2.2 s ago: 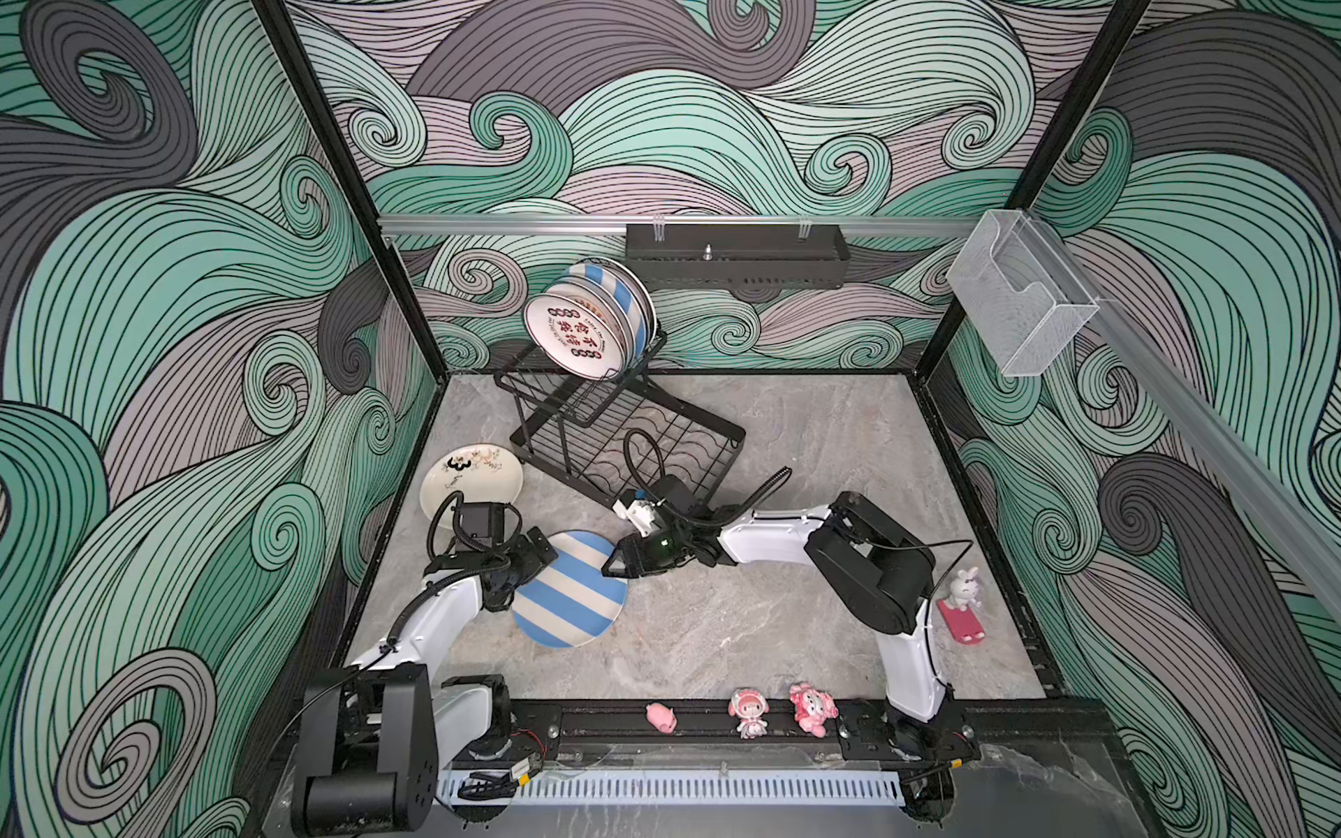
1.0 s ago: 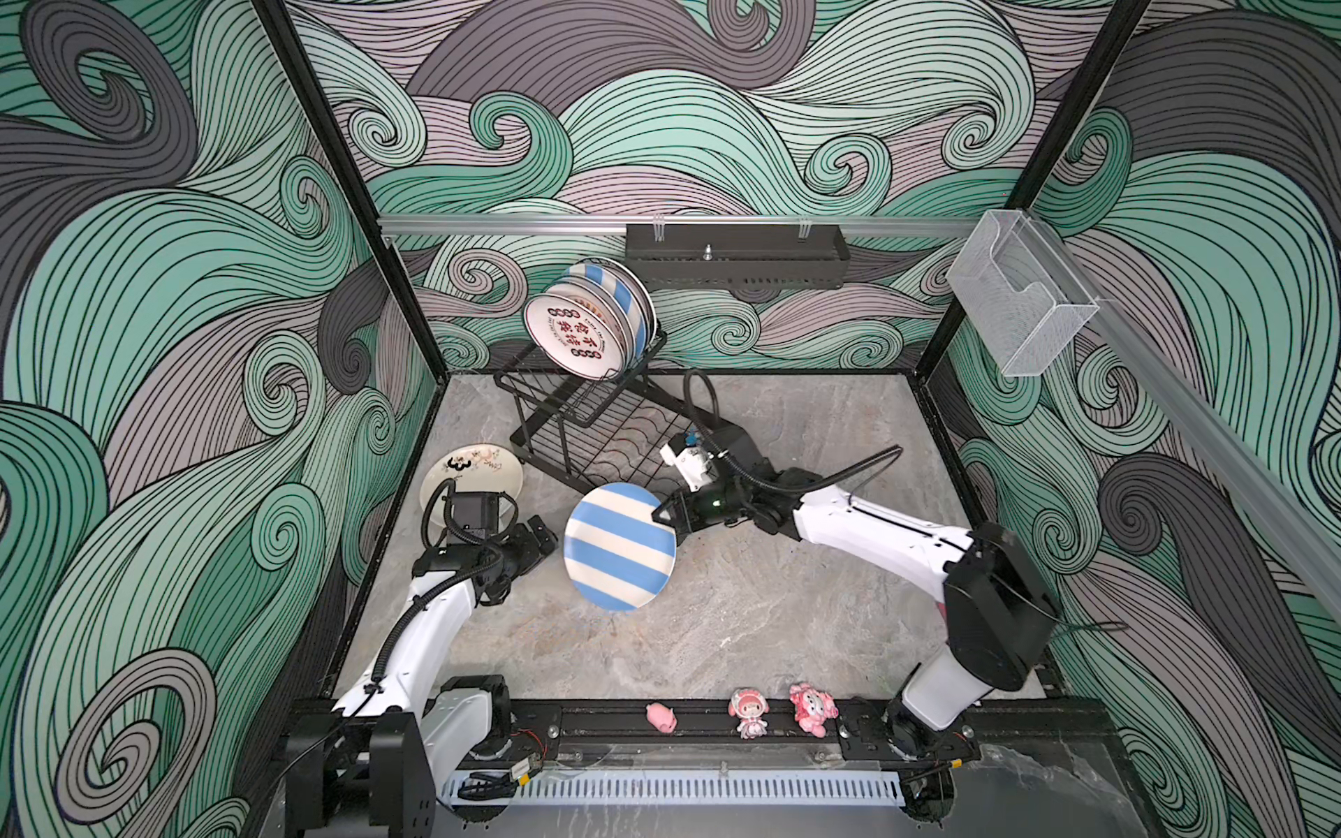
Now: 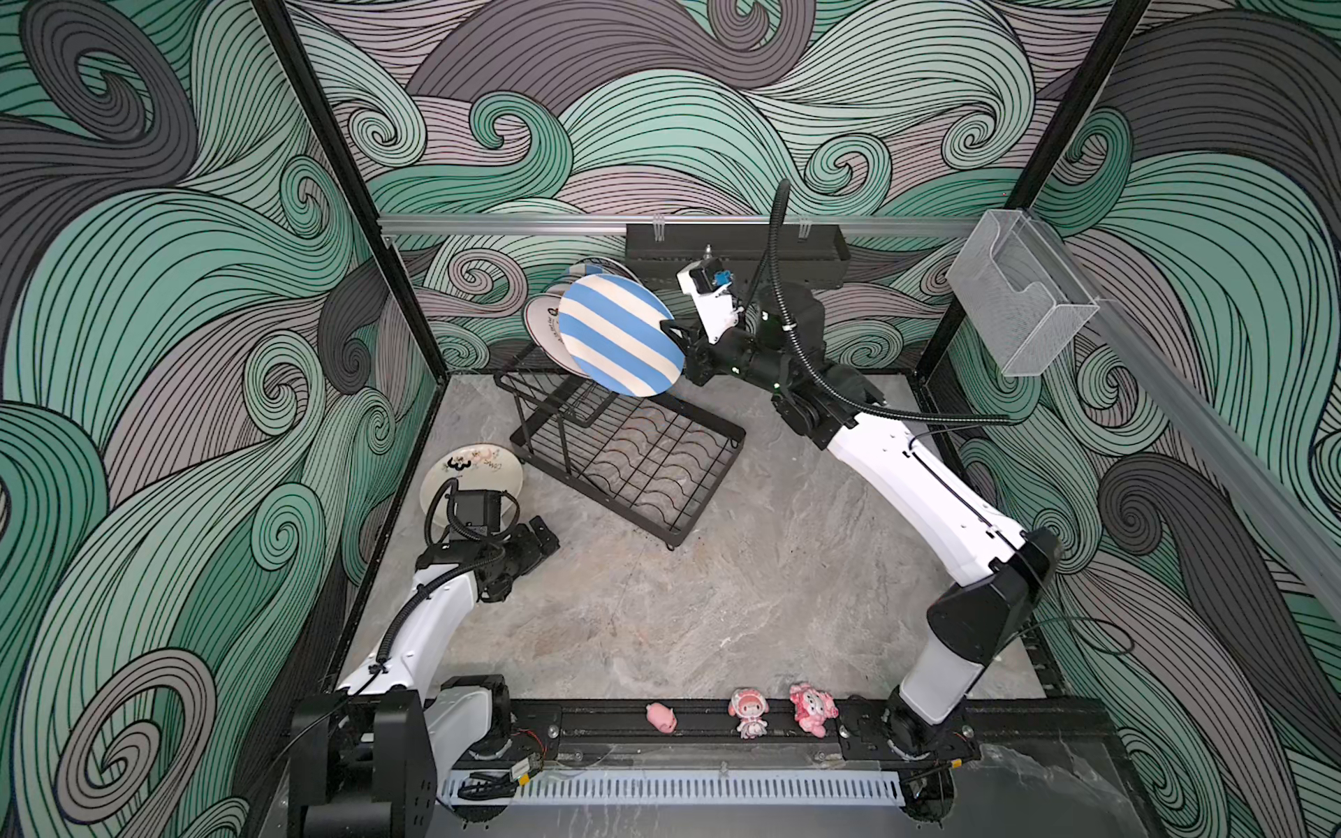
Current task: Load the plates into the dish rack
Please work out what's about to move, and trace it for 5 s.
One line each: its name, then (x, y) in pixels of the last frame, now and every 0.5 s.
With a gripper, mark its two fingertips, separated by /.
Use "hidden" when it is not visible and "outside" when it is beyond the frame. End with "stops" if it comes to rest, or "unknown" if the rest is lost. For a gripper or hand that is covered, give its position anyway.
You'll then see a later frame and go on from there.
blue and white striped plate: (620, 335) (582, 320) (564, 317) (567, 326) (570, 328) (573, 331) (579, 330) (573, 324) (569, 326) (568, 335) (567, 342)
robot's right gripper: (662, 324)/(664, 322) (610, 311)/(612, 309) (601, 302)/(603, 300) (601, 312)/(603, 311) (601, 317)/(603, 315) (602, 322)/(604, 321) (606, 329)/(608, 327) (600, 310)/(603, 308) (602, 316)/(604, 315) (598, 325)/(600, 323) (598, 330)/(600, 328)

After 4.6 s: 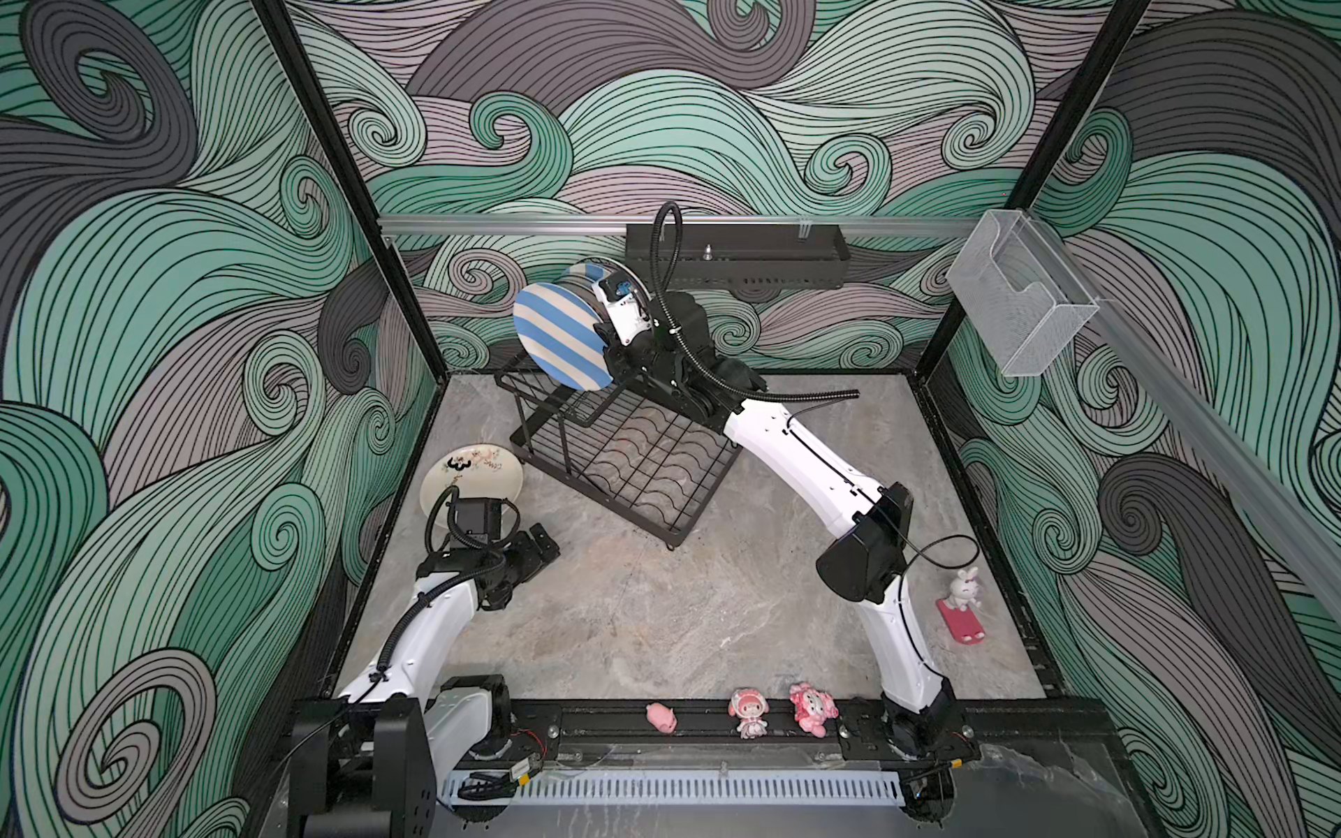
cream floral plate: (471, 486) (471, 486) (471, 486) (471, 486) (471, 486) (471, 486) (470, 487) (479, 505) (518, 544) (554, 579) (565, 590)
robot's left gripper: (516, 581)/(556, 547) (510, 555)/(551, 521) (484, 531)/(528, 497) (463, 508)/(507, 473) (467, 495)/(507, 462) (480, 506)/(517, 474) (493, 503)/(528, 470) (505, 524)/(539, 489) (552, 572)/(589, 538) (583, 612)/(630, 591) (500, 584)/(546, 550)
robot's right gripper: (599, 325)/(601, 324) (598, 329)/(604, 325) (598, 331)/(621, 315) (648, 358)/(679, 332) (697, 467)/(728, 444) (703, 494)/(734, 470) (707, 491)/(739, 470) (702, 495)/(733, 475) (698, 503)/(727, 486) (665, 559)/(690, 541) (641, 604)/(667, 582)

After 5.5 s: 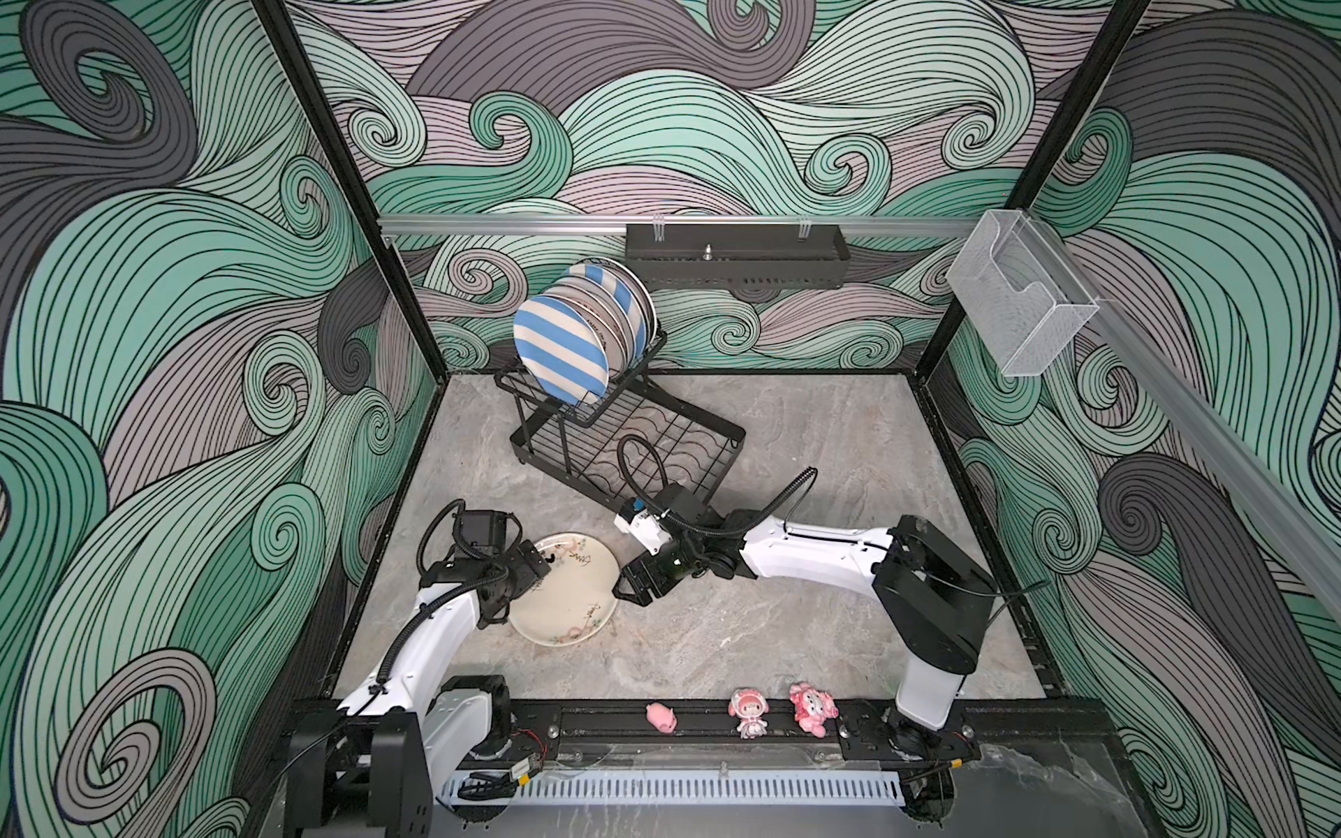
cream floral plate: (564, 589) (564, 589) (564, 589) (565, 584) (567, 577) (571, 578) (608, 549) (649, 473) (623, 393) (581, 345) (566, 339)
robot's left gripper: (494, 603)/(538, 565) (504, 605)/(546, 568) (511, 597)/(551, 560) (515, 597)/(554, 561) (522, 599)/(560, 565) (525, 600)/(563, 566) (523, 589)/(560, 553) (514, 558)/(557, 526) (524, 562)/(565, 530) stops
robot's right gripper: (616, 594)/(644, 572) (602, 592)/(631, 571) (592, 591)/(619, 573) (600, 577)/(616, 572) (597, 562)/(606, 559) (605, 558)/(607, 557) (632, 543)/(634, 542) (708, 463)/(711, 462) (664, 365)/(668, 362) (610, 329)/(613, 327) (603, 316)/(607, 314)

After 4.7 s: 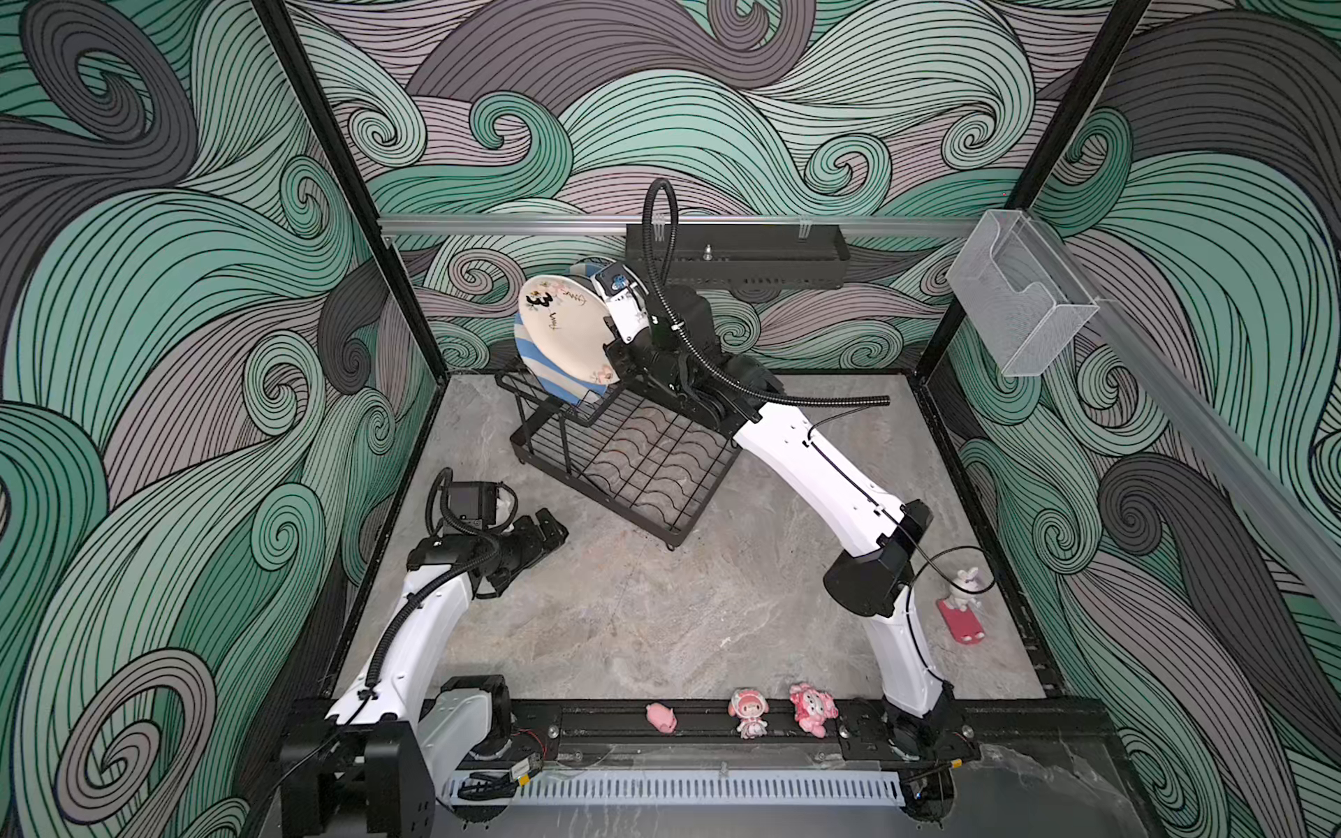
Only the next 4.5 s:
cream floral plate: (572, 331) (562, 344) (556, 347) (548, 355) stops
robot's left gripper: (525, 563)/(566, 532) (525, 563)/(566, 532) (525, 563)/(566, 532) (525, 563)/(566, 532) (525, 563)/(566, 532) (510, 558)/(554, 528) (458, 517)/(508, 487) (474, 511)/(525, 498) (490, 492)/(540, 486) (490, 490)/(540, 484)
robot's right gripper: (609, 318)/(613, 315) (597, 327)/(600, 325) (592, 330)/(596, 328) (580, 344)/(584, 342) (572, 341)/(585, 332) (585, 337)/(618, 314) (786, 424)/(835, 407) (845, 502)/(902, 507) (842, 486)/(894, 492) (838, 479)/(891, 483)

